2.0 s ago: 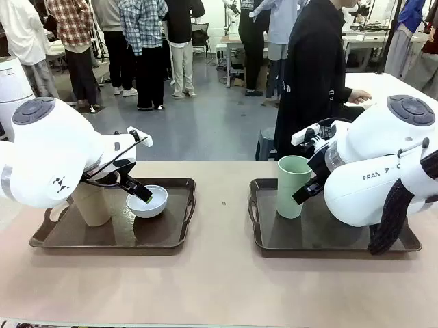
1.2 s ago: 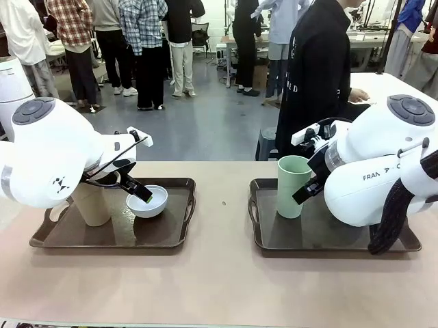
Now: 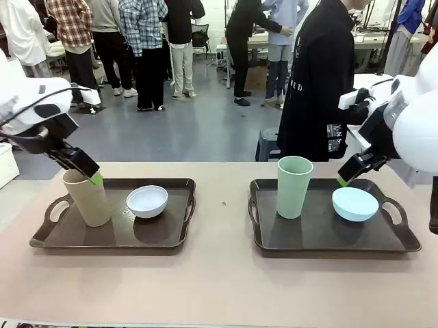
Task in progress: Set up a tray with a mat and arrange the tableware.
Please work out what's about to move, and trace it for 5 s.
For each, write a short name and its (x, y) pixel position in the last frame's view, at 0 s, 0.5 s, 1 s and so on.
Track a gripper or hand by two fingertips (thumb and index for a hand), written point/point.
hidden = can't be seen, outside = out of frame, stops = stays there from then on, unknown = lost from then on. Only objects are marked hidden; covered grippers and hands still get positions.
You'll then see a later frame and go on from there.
beige cloth mat: hidden (389, 91) (392, 84) (376, 89) (343, 99) (319, 110) (298, 122) (305, 126) (312, 131) (318, 136) (310, 132)
hand on the left: outside (395, 85)/(402, 94) (388, 77)/(396, 85) (370, 83)/(376, 90) (329, 93)/(332, 102) (301, 103)/(300, 112) (277, 112)/(272, 121) (282, 116)/(276, 125) (286, 120)/(280, 129) (291, 124)/(285, 133) (287, 114)/(284, 123)
hand on the right: outside (375, 80)/(383, 79) (375, 74)/(383, 75) (367, 79)/(376, 81) (336, 87)/(345, 92) (322, 99)/(330, 104) (312, 113)/(321, 117) (321, 118)/(330, 122) (329, 123)/(338, 128) (337, 128)/(347, 133) (329, 128)/(337, 135)
robot's left gripper: (97, 180)/(71, 166) (75, 168)/(56, 165) outside outside outside stops
robot's right gripper: (373, 168)/(343, 183) (385, 154)/(364, 155) outside outside outside outside stops

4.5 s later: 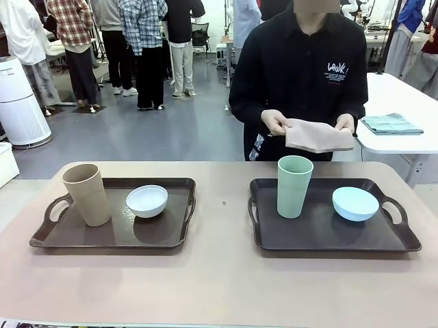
beige cloth mat: (318, 136) (310, 132) (302, 127) (288, 125) (287, 128) (292, 129) (293, 130) (292, 130) (292, 130) (296, 133) (294, 133)
hand on the left: (291, 124)/(285, 133) (287, 114)/(284, 123) (283, 104)/(283, 113) (284, 94)/(286, 103) (291, 93)/(295, 102) (298, 94)/(298, 103) (298, 96)/(301, 105) (298, 100)/(299, 105) (296, 100)/(296, 106) (293, 103)/(290, 110) (278, 100)/(277, 106)
hand on the right: (337, 128)/(347, 133) (329, 128)/(337, 135) (320, 128)/(327, 137) (309, 113)/(314, 129) (297, 93)/(303, 107) (294, 91)/(303, 100) (296, 93)/(305, 99) (297, 95)/(304, 101) (298, 98)/(302, 105) (300, 107)/(296, 116) (315, 114)/(312, 124)
robot's left gripper: outside outside outside (138, 83)/(126, 54) (102, 67)/(93, 48) (173, 107)/(168, 94) (173, 107)/(169, 94) (213, 172)/(218, 155) (224, 182)/(227, 164) (242, 190)/(242, 172) (245, 185)/(244, 168)
robot's right gripper: outside outside outside outside outside (395, 155)/(371, 159) (397, 154)/(372, 157) (392, 185)/(368, 188) (392, 188)/(368, 191) (381, 197)/(358, 199) (382, 195)/(355, 195)

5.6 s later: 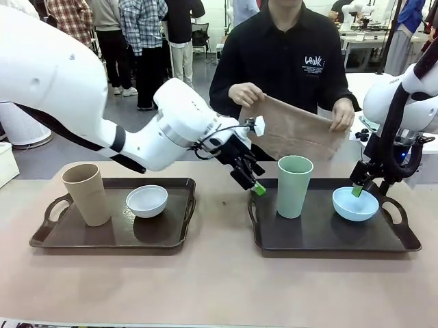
green cup: (293, 187) (293, 187) (294, 187) (296, 187) (300, 187) (300, 187) (304, 171) (312, 143) (313, 141) (314, 139) (314, 137)
light blue bowl: (355, 204) (355, 204) (355, 204) (355, 204) (355, 204) (352, 204) (362, 191) (383, 169) (384, 168) (386, 166) (387, 165)
beige cloth mat: (294, 130) (285, 121) (283, 112) (269, 114) (294, 118) (283, 120) (273, 124) (279, 131) (294, 149) (310, 166) (323, 184)
hand on the left: (261, 93)/(264, 99) (256, 81)/(258, 87) (259, 64)/(260, 68) (285, 72)/(285, 79) (281, 91)/(281, 96) (281, 85)/(279, 91) outside outside outside outside (251, 183)/(254, 200)
hand on the right: (335, 121)/(331, 131) (341, 112)/(338, 122) (337, 117)/(333, 125) (292, 88)/(291, 96) (307, 73)/(302, 79) (302, 82)/(299, 90) (290, 84)/(288, 92) (291, 86)/(288, 92) (332, 121)/(327, 129) (373, 156)/(366, 166) (406, 185)/(398, 197)
robot's left gripper: (263, 193)/(263, 174) (276, 201)/(272, 182) (284, 197)/(280, 178) (293, 203)/(290, 183) (298, 201)/(295, 184) (299, 196)/(299, 192) (297, 200)/(293, 185) (310, 162)/(303, 144) (310, 156)/(303, 136) stops
robot's right gripper: (381, 195)/(356, 196) (381, 196)/(356, 196) (378, 199)/(353, 200) (377, 201)/(353, 202) (370, 205)/(355, 205) (363, 206)/(361, 206) (364, 205)/(363, 205) (395, 170)/(393, 170) (403, 164)/(401, 165) stops

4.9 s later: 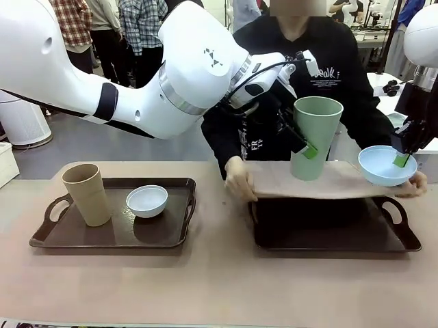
green cup: (314, 137) (314, 137) (314, 137) (314, 137) (314, 137) (313, 139) (308, 156) (301, 184) (300, 187) (299, 192) (298, 196)
light blue bowl: (387, 165) (387, 165) (387, 165) (387, 165) (387, 165) (385, 167) (375, 180) (358, 202) (356, 206) (353, 208) (351, 210)
beige cloth mat: (322, 180) (327, 200) (333, 221) (335, 229) stops
hand on the left: (251, 182)/(255, 200) (248, 187)/(248, 204) (245, 192)/(242, 209) (249, 180)/(247, 191) (245, 152)/(244, 159) (247, 145)/(245, 151) (252, 149)/(247, 154) outside outside outside (334, 138)/(336, 144)
hand on the right: (407, 184)/(397, 195) (406, 189)/(404, 202) (405, 194)/(412, 209) (365, 172)/(371, 180) (359, 149)/(359, 155) outside outside outside (323, 148)/(327, 153) (327, 131)/(333, 134) (334, 117)/(342, 117)
robot's left gripper: (313, 154)/(305, 135) (313, 154)/(305, 135) (313, 154)/(305, 135) (313, 154)/(305, 135) (313, 154)/(305, 135) (313, 154)/(305, 135) (304, 177)/(299, 158) (300, 199)/(296, 180) (297, 204)/(294, 185) (295, 213)/(295, 191) (292, 213)/(290, 193)
robot's right gripper: (401, 166)/(399, 166) (401, 166)/(399, 166) (401, 166)/(399, 166) (401, 166)/(399, 166) (401, 166)/(399, 166) (401, 166)/(399, 166) (384, 181)/(382, 181) (371, 200)/(370, 200) (363, 211)/(362, 211) (368, 208)/(355, 211) (372, 205)/(360, 208)

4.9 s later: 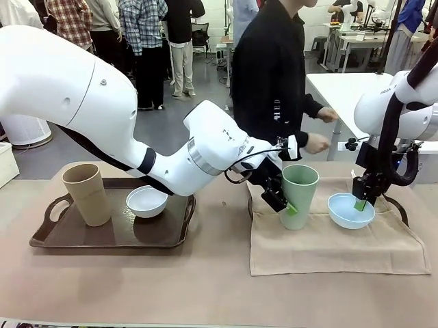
teal cloth mat: hidden hidden (390, 124) (394, 119) (390, 113) (381, 106) (351, 115) (302, 117) (254, 118) (217, 119) (194, 127)
hand on the left: (327, 140)/(329, 146) (360, 131)/(361, 138) (393, 122)/(393, 130) (394, 116)/(395, 124) (387, 107)/(388, 116) (374, 96)/(374, 105) (340, 105)/(339, 117) (288, 106)/(281, 116) (243, 104)/(233, 113) (211, 105)/(204, 111) (189, 112)/(184, 116)
hand on the right: (330, 118)/(338, 118) (349, 113)/(357, 112) (369, 107)/(376, 105) (371, 104)/(378, 103) (369, 100)/(377, 99) (365, 94)/(374, 94) (346, 102)/(356, 106) (311, 106)/(317, 112) (268, 108)/(274, 116) (229, 112)/(235, 122) (207, 121)/(212, 132)
robot's left gripper: (293, 213)/(292, 191) (277, 211)/(274, 194) (240, 189)/(225, 175) (226, 168)/(199, 153) (227, 175)/(202, 161) (225, 173)/(200, 159) (98, 121)/(67, 126) (53, 108)/(26, 120) (15, 89)/outside outside outside
robot's right gripper: (369, 208)/(358, 210) (389, 189)/(369, 194) (403, 183)/(382, 188) (409, 170)/(388, 177) (409, 173)/(387, 180) (409, 173)/(387, 180) (418, 176)/(397, 176) (436, 160)/(422, 147) outside outside outside

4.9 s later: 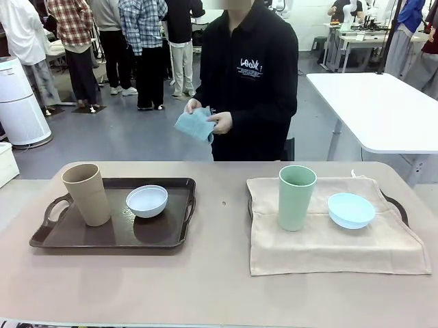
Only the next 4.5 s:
teal cloth mat: (196, 125) (187, 135) (166, 132) (161, 130) (155, 128) (147, 131) (141, 134) (141, 133) (131, 128) (133, 123)
hand on the left: (191, 111)/(187, 115) (179, 120)/(172, 122) (155, 118)/(145, 124) (147, 117)/(136, 123) (139, 117)/(126, 123) (130, 119)/(118, 126) (124, 122)/(110, 128) (124, 118)/(111, 125) (128, 106)/(118, 111) (141, 97)/(132, 101)
hand on the right: (208, 119)/(213, 131) (202, 128)/(209, 140) (187, 124)/(192, 135) (182, 120)/(189, 132) (176, 117)/(185, 129) (169, 120)/(178, 131) (164, 122)/(173, 133) (164, 124)/(174, 136) (157, 114)/(159, 124) (149, 97)/(146, 109)

